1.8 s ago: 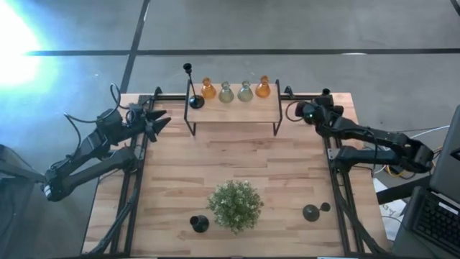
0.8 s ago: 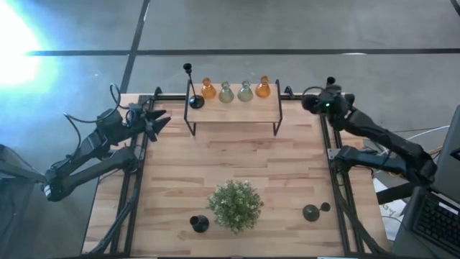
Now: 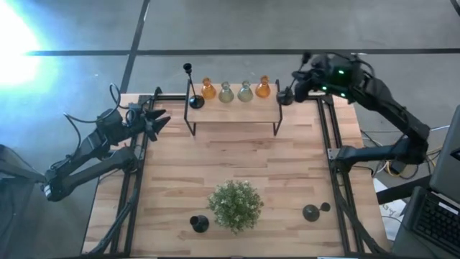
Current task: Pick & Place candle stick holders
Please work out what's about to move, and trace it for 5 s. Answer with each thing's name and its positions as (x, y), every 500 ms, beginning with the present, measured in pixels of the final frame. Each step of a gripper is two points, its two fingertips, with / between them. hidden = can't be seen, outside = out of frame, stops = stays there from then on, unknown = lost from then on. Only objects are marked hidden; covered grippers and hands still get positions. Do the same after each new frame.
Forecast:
tall black candlestick holder: (293, 82) (277, 89) (267, 91) (270, 90) (270, 91) stops
robot's right gripper: (293, 74)/(293, 74) (276, 81)/(276, 81) (266, 83)/(266, 83) (267, 83)/(267, 83) (268, 84)/(268, 84) (273, 83)/(274, 83) (274, 83)/(274, 83) (273, 84)/(274, 83) (271, 87)/(277, 82) (280, 86)/(288, 80) (296, 105)/(299, 100)

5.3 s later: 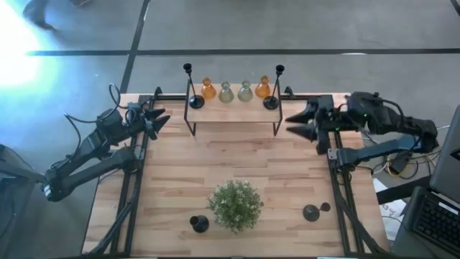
robot's right gripper: (288, 126)/(286, 119) (294, 166)/(295, 162) (324, 191)/(325, 188) (342, 214)/(344, 213) (337, 229)/(339, 227) (332, 226)/(337, 221) (332, 202)/(336, 198) (331, 207)/(335, 203) (330, 208)/(334, 203) (326, 207)/(331, 203) (325, 206)/(329, 203)

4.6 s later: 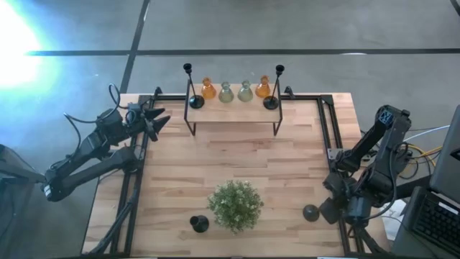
short black candlestick holder: (316, 211) (316, 211) (312, 194) (292, 170) (269, 147) (253, 145) stops
robot's left gripper: (167, 110)/(173, 116) (168, 110)/(173, 116) (171, 113)/(174, 120) (176, 104)/(178, 113) (199, 110)/(199, 122) (220, 124)/(219, 136) (236, 131)/(235, 144) (250, 134)/(248, 146) (254, 135)/(253, 145) (254, 140)/(254, 141) (255, 139)/(254, 140)
robot's right gripper: (326, 208)/(330, 204) (325, 205)/(327, 204) (323, 192)/(323, 192) (308, 152)/(308, 152) (281, 138)/(281, 138) (264, 134)/(264, 134) (261, 136)/(261, 136) stops

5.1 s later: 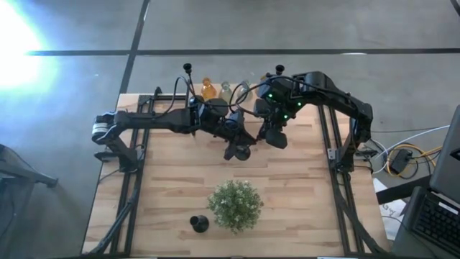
short black candlestick holder: (250, 146) (251, 144) (250, 139) (250, 129) (242, 110) (226, 103) (216, 103) stops
robot's left gripper: (255, 138)/(255, 139) (255, 136)/(255, 137) (255, 133)/(255, 133) (253, 122)/(253, 122) (248, 101)/(248, 101) (219, 96)/(220, 96) (215, 95)/(215, 95) (217, 94)/(217, 94) (216, 94)/(216, 95) (217, 96)/(217, 96) (217, 99)/(220, 101)
robot's right gripper: (260, 135)/(260, 135) (261, 134)/(262, 126) (264, 133)/(266, 120) (285, 122)/(288, 110) (303, 125)/(309, 117) (298, 128)/(304, 120) stops

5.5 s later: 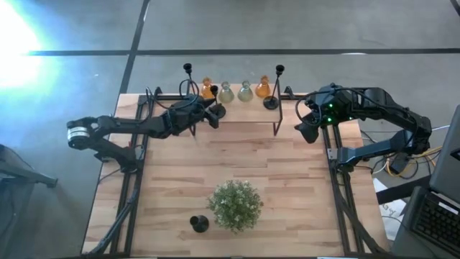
robot's left gripper: (215, 98)/(221, 102) (204, 115)/(207, 122) (181, 156)/(178, 163) (182, 191)/(179, 198) (182, 213)/(179, 221) (186, 215)/(183, 223) (191, 216)/(187, 223) (200, 219)/(196, 227) (203, 221)/(199, 229) (203, 224)/(201, 228) (199, 223)/(199, 224)

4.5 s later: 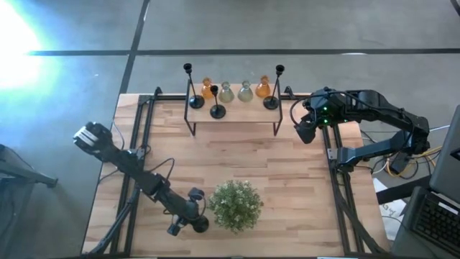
short black candlestick holder: (199, 223) (193, 222) (198, 165) (220, 146) (243, 126) (249, 121) (251, 119) (253, 111) stops
robot's left gripper: (203, 224)/(201, 228) (199, 223)/(199, 224) (200, 164)/(200, 165) (225, 123)/(225, 123) (247, 117)/(247, 118) (253, 116)/(253, 117) (253, 116)/(253, 117) (251, 116)/(252, 118) (227, 91)/(231, 99) (196, 79)/(201, 87) (192, 79)/(197, 86)
robot's right gripper: (295, 127)/(301, 120) (293, 126)/(300, 119) (286, 122)/(290, 114) (265, 114)/(268, 104) (252, 120)/(253, 112) (250, 118)/(251, 111) (247, 116)/(247, 113) (248, 110)/(248, 110) (258, 97)/(258, 97) (256, 102)/(256, 102) (255, 101)/(255, 101)

